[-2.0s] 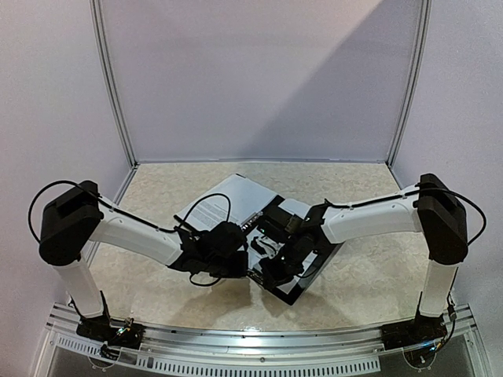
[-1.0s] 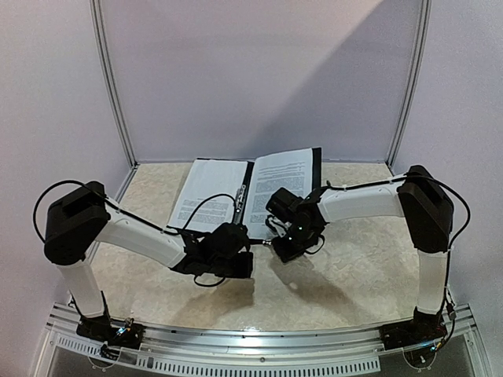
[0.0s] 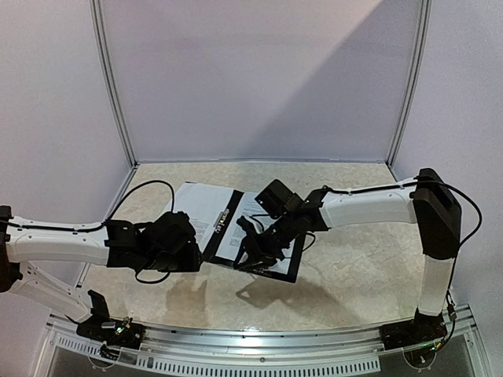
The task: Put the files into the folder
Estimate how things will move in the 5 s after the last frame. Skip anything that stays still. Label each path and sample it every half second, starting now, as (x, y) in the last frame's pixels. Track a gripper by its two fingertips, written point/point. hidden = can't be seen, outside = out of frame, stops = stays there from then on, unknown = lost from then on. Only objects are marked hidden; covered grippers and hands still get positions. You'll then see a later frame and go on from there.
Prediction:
black folder with printed sheets: (234, 229) (236, 230) (238, 230) (239, 231) (241, 231) (243, 231) (244, 232) (245, 233) (246, 233) stops
robot's left gripper: (189, 259)/(203, 258) (179, 268)/(199, 262) (169, 257)/(187, 245) (175, 250)/(193, 238) (179, 237)/(195, 230) (202, 244)/(216, 241) (197, 243)/(215, 241) (206, 254)/(215, 253) (211, 263)/(215, 263) (216, 265)/(218, 264) (219, 264)/(220, 264)
robot's right gripper: (236, 265)/(245, 267) (284, 213)/(299, 216) (307, 197)/(325, 199) (295, 183)/(308, 189) (299, 215)/(304, 219) (319, 262)/(325, 265) (333, 267)/(357, 271) (309, 256)/(328, 252) (260, 270)/(276, 266) (232, 269)/(246, 269) (221, 271)/(233, 275)

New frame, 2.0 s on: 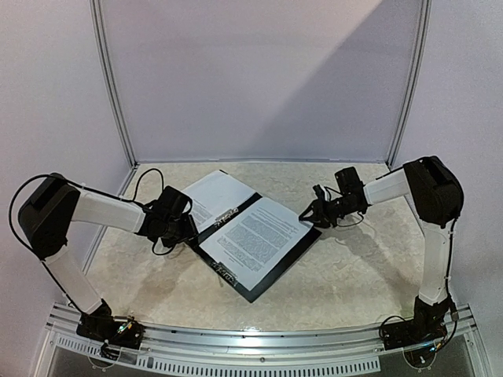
black folder with printed sheets: (241, 231) (243, 231) (244, 232) (245, 233) (246, 233) (248, 234) (249, 234) (250, 235) (251, 235) stops
robot's left gripper: (180, 237)/(196, 230) (204, 245)/(218, 243) (197, 242)/(214, 240) (206, 255)/(215, 254) (211, 263)/(215, 263) (216, 265)/(218, 264) stops
robot's right gripper: (300, 218)/(305, 222) (321, 264)/(327, 266) (334, 265)/(359, 269) (303, 255)/(322, 251) (259, 271)/(274, 268) (231, 270)/(245, 270) (221, 271)/(232, 275) (218, 272)/(225, 276) (217, 275)/(220, 276) (220, 278)/(221, 279) (219, 279)/(221, 281)

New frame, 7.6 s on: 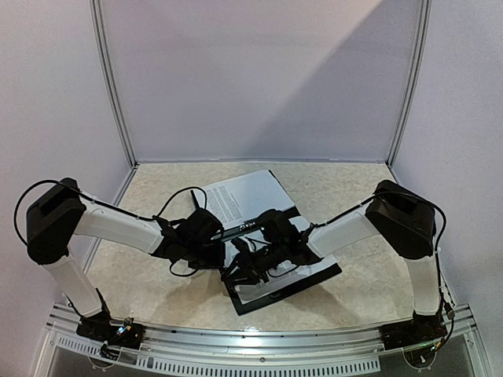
black folder with printed sheets: (260, 240) (258, 237) (256, 233) (257, 228) (255, 224) (247, 220) (240, 217) (229, 227) (221, 234) (226, 233) (252, 240)
robot's left gripper: (223, 262)/(223, 262) (224, 261)/(224, 261) (226, 261)/(226, 261) (231, 257)/(231, 257) (234, 256)/(234, 256) (237, 254)/(237, 254) (225, 255)/(232, 255) (200, 256)/(210, 254) (202, 273)/(212, 269) (209, 274)/(216, 270) (218, 267)/(224, 264)
robot's right gripper: (224, 278)/(228, 281) (229, 282)/(230, 283) (237, 283)/(238, 283) (244, 276)/(246, 276) (249, 272)/(252, 272) (259, 264)/(262, 263) (253, 265)/(254, 265) (225, 278)/(227, 278) (220, 280)/(223, 281) (222, 283)/(225, 283) (221, 284)/(224, 285)

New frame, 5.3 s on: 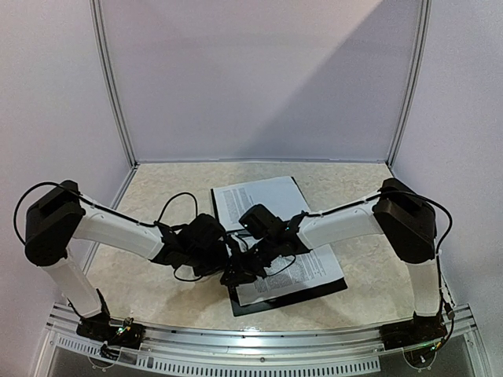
black folder with printed sheets: (272, 246) (279, 252) (286, 258) (290, 259) (293, 260) (295, 260) stops
robot's left gripper: (225, 264)/(228, 263) (234, 270)/(236, 269) (238, 281)/(240, 280) (247, 282)/(248, 281) (248, 282)/(250, 281) (249, 282)/(250, 281) (249, 282)/(251, 281) stops
robot's right gripper: (222, 284)/(225, 284) (227, 288)/(241, 292) (234, 290)/(251, 295) (239, 287)/(254, 292) (250, 289)/(261, 292) (260, 270)/(270, 277) (253, 276)/(260, 282) (249, 289)/(255, 293) (249, 303)/(261, 307) (265, 265)/(276, 272) (258, 274)/(266, 279)

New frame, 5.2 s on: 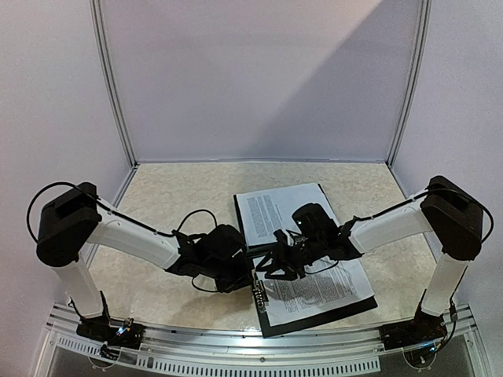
robot's right gripper: (257, 269)/(265, 276) (255, 269)/(261, 275) (251, 270)/(257, 275) (254, 275)/(258, 279) (253, 287)/(256, 289) (257, 296)/(260, 298) (256, 302)/(259, 304) (256, 306)/(259, 308) (252, 294)/(258, 298) (253, 286)/(263, 294) (257, 282)/(264, 288)

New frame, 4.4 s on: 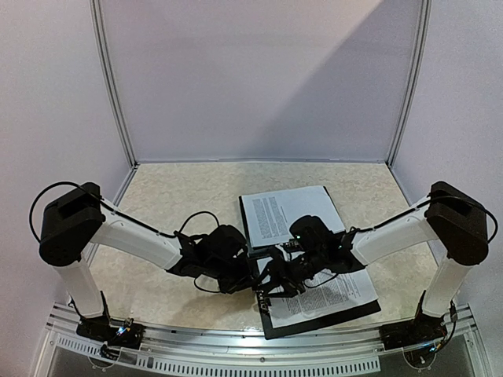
robot's right gripper: (253, 288)/(262, 295) (256, 282)/(263, 288) (258, 281)/(264, 286) (260, 284)/(263, 287) (262, 288)/(264, 290) (262, 290)/(265, 292) (260, 275)/(265, 280) (258, 274)/(264, 279) (259, 277)/(262, 280) (259, 282)/(261, 285) (257, 295)/(259, 297)

